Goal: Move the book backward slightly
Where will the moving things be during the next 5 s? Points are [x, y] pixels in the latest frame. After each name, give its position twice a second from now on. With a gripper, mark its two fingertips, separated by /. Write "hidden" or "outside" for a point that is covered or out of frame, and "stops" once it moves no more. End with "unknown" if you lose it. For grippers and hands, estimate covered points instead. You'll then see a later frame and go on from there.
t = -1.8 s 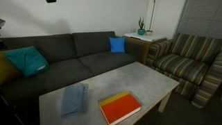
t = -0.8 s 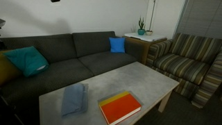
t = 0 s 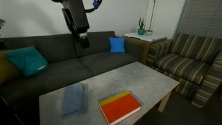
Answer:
gripper: [88, 46]/[79, 42] [89, 46]/[81, 42] [104, 62]/[100, 57] [109, 73]/[104, 65] [121, 74]/[115, 66] [136, 94]/[130, 83] [138, 98]/[132, 87] [151, 105]/[141, 93] [154, 111]/[143, 98] [156, 111]/[145, 97] [156, 117]/[145, 103]

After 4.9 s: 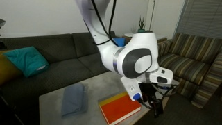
orange book with yellow spine: [120, 107] [120, 107] [120, 107] [120, 107] [120, 107] [120, 107] [120, 107] [120, 107] [119, 107] [118, 105] [118, 102]
gripper: [156, 116]/[146, 102] outside/[144, 111] outside/[139, 119] outside/[138, 115] [144, 124]/[138, 118] [138, 123]/[138, 122] [132, 121]/[132, 120] [126, 118]/[125, 118] [124, 118]/[124, 118] [121, 116]/[121, 116] [119, 113]/[119, 113]

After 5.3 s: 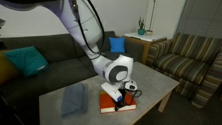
gripper: [117, 110]/[117, 110] [116, 107]/[115, 107] [124, 111]/[124, 111] [124, 107]/[124, 107] [124, 99]/[124, 99] [131, 102]/[131, 102] [135, 110]/[135, 110] [132, 111]/[132, 111] [132, 111]/[132, 111] [132, 110]/[132, 110] [130, 111]/[130, 111]

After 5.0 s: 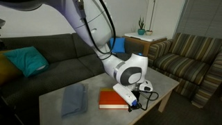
gripper: [130, 111]/[130, 111] [124, 111]/[124, 111] [121, 106]/[120, 106] [114, 105]/[114, 105] [104, 113]/[103, 113] [95, 114]/[95, 114] [94, 109]/[94, 109] [93, 100]/[93, 100] [92, 93]/[92, 93] [92, 87]/[92, 87] [92, 86]/[92, 86]

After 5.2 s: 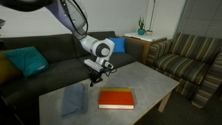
gripper: [92, 86]/[92, 86] [92, 86]/[92, 86] [93, 84]/[93, 84] [94, 85]/[94, 85] [94, 85]/[94, 85] [102, 86]/[102, 86] [103, 82]/[103, 81] [99, 84]/[99, 84] [104, 86]/[104, 86] stops

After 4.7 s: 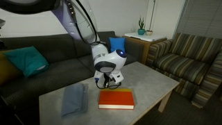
orange book with yellow spine: [116, 99] [116, 99] [116, 99] [116, 99] [117, 99] [120, 99] [122, 100] stops
gripper: [104, 86]/[105, 86] [102, 85]/[102, 84] [97, 85]/[98, 85] [96, 91]/[96, 90] [97, 102]/[97, 101] [101, 106]/[101, 106] [111, 112]/[111, 112] [111, 112]/[111, 112] [106, 100]/[106, 100] [108, 92]/[108, 92] [109, 90]/[109, 90]

